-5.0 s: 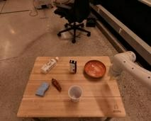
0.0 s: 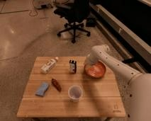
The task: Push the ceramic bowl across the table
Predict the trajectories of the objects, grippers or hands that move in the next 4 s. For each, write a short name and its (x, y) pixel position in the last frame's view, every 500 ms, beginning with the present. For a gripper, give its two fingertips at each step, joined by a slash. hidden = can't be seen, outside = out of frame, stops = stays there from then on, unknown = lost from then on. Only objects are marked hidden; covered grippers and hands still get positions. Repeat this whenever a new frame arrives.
robot's right gripper: (84, 69)/(81, 62) (85, 70)/(82, 63) (85, 70)/(82, 63) (86, 71)/(83, 64) (88, 72)/(84, 64) (85, 68)/(83, 64) (79, 61)/(79, 61) (74, 61)/(73, 61) (71, 66)/(70, 66)

